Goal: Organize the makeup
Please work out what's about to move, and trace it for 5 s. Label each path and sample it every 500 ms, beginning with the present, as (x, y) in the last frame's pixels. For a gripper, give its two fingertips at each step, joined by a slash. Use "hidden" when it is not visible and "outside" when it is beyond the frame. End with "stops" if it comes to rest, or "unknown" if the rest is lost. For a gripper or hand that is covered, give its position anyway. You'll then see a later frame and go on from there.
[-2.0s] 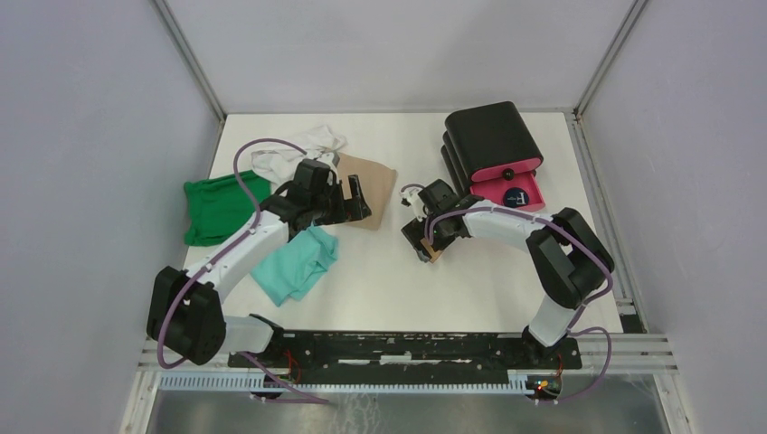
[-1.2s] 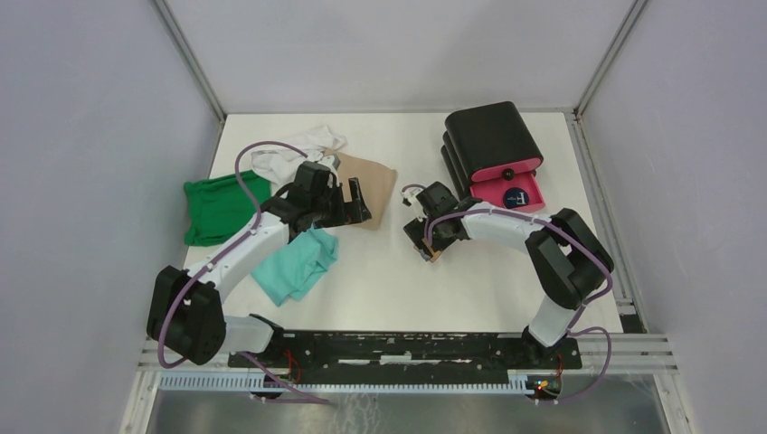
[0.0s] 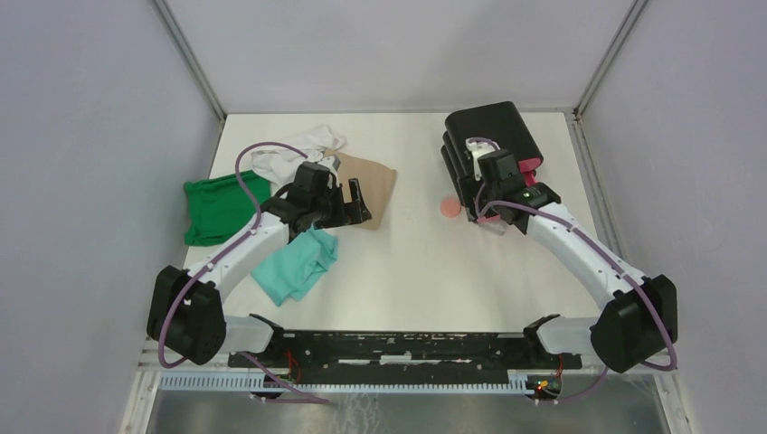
pink drawer with black knob: (507, 194) (507, 194) (507, 194) (507, 194) (507, 194) (507, 194) (507, 194) (507, 194) (510, 193) (524, 191) (525, 191)
tan square makeup palette: hidden (490, 212) (490, 205) (490, 202) (490, 201) (490, 200) (490, 199) hidden hidden (511, 193) (511, 193)
round dark blue compact: hidden hidden hidden hidden hidden hidden (516, 199) (516, 199) (520, 197) (534, 192) (535, 192)
robot's right gripper: (471, 208)/(496, 200) (481, 208)/(506, 203) (480, 198)/(505, 194) (478, 198)/(509, 194) (480, 190)/(513, 187) (453, 235)/(484, 229) (432, 225)/(465, 224) (424, 204)/(455, 210) (433, 199)/(462, 211) (435, 204)/(462, 217) (439, 203)/(464, 216)

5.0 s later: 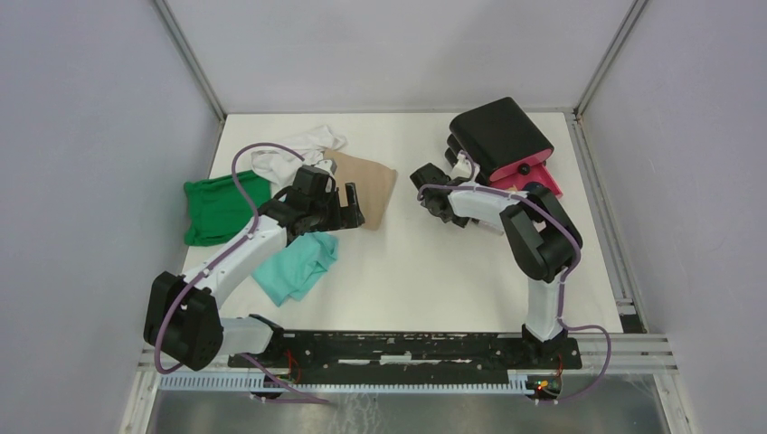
robot's right gripper: (439, 203)/(464, 216) (442, 203)/(462, 213) (444, 204)/(464, 213) (439, 202)/(468, 212) (435, 202)/(463, 209) (437, 199)/(460, 206) (441, 206)/(459, 210) (459, 199)/(480, 202) (505, 201)/(527, 206) (510, 194)/(530, 201) (501, 184)/(529, 195)

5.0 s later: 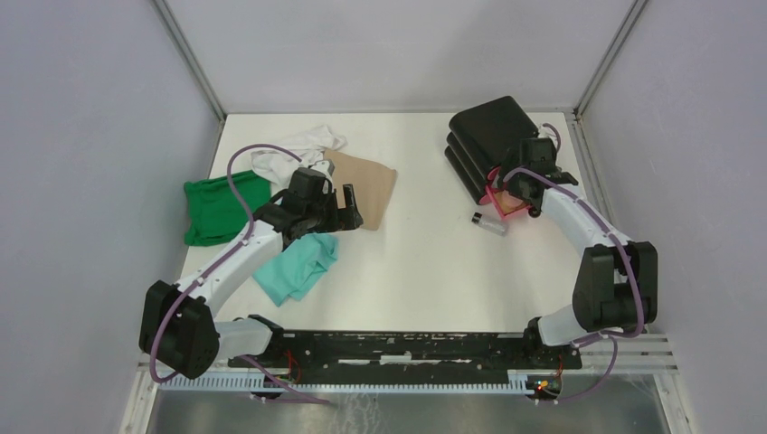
robot's right gripper: (500, 184)/(529, 195) (509, 185)/(519, 189) (510, 197)/(517, 199) (510, 198)/(517, 200) (509, 184)/(516, 186) (513, 199)/(521, 202) (512, 195)/(519, 198) (517, 186)/(525, 190) (558, 207)/(568, 217) (548, 216)/(556, 228) (555, 213)/(561, 224)

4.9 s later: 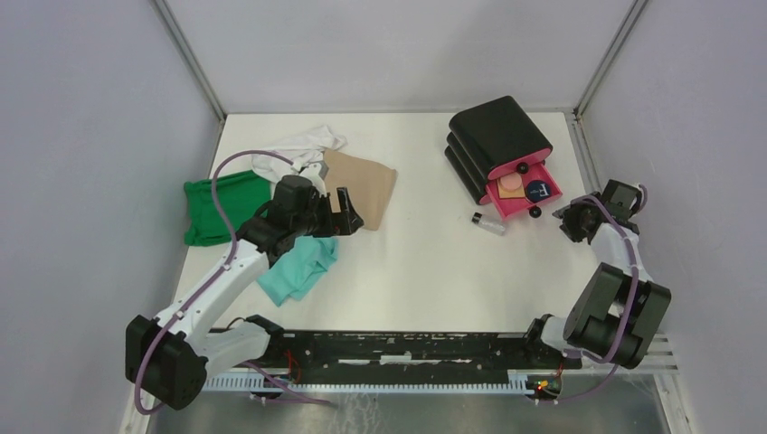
black makeup organizer: (499, 147) (499, 147) (494, 145) (489, 142) (485, 140) stops
pink drawer with black knob: (524, 191) (524, 191) (516, 181) (508, 172) (502, 169) stops
robot's right gripper: (555, 213)/(561, 224) (551, 201)/(554, 210) (535, 193)/(537, 199) (519, 176)/(521, 181) (506, 165)/(509, 170) (515, 178)/(522, 188) (504, 184)/(510, 190) (501, 178)/(506, 183) (507, 187)/(516, 194) (497, 186)/(505, 194) (494, 184)/(501, 193)

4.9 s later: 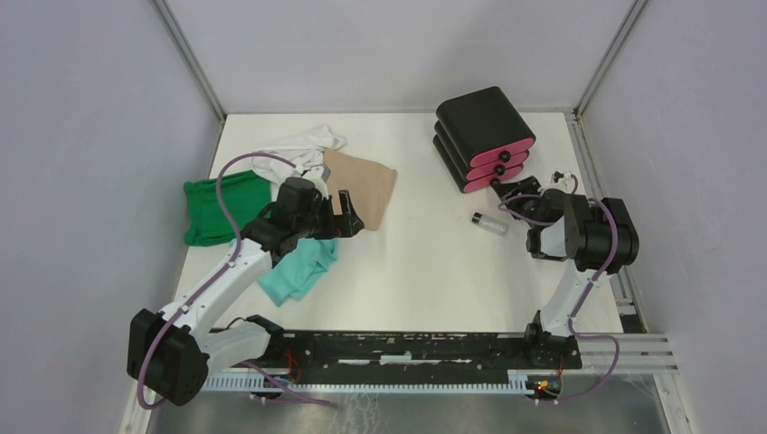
pink drawer with black knob: (493, 179) (493, 179) (493, 179) (493, 180) (496, 185) (496, 190) stops
robot's left gripper: (333, 226)/(363, 224) (333, 226)/(362, 224) (331, 226)/(361, 224) (331, 226)/(360, 224) (329, 225)/(359, 223) (326, 224)/(356, 222) (373, 238)/(403, 243) (396, 246)/(425, 251) (396, 244)/(426, 248) (390, 239)/(421, 243) (384, 240)/(414, 243)
robot's right gripper: (494, 185)/(501, 194) (493, 179)/(499, 188) (490, 179)/(495, 186) (493, 180)/(496, 186) (498, 194)/(501, 200) (499, 204)/(503, 210) (503, 215)/(510, 225) (510, 211)/(528, 230) (495, 229)/(513, 253) (491, 223)/(510, 241) (478, 214)/(502, 222)

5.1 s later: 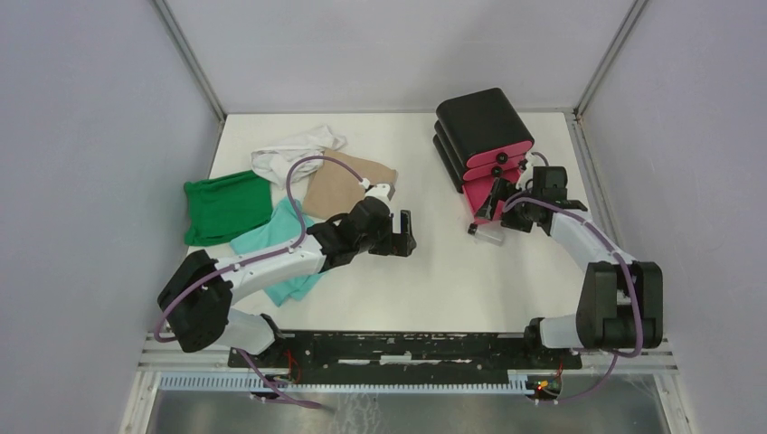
clear bottle with black cap: (485, 234) (483, 238) (479, 245) hidden hidden hidden (490, 203) stops
robot's right gripper: (476, 215)/(500, 223) (469, 225)/(493, 230) (460, 251)/(485, 253) (470, 252)/(482, 252) (462, 239)/(474, 239) (483, 214)/(495, 216) (481, 207)/(491, 212) (481, 200)/(492, 206) (480, 192)/(499, 204) (500, 200)/(518, 210) (499, 215)/(518, 220)

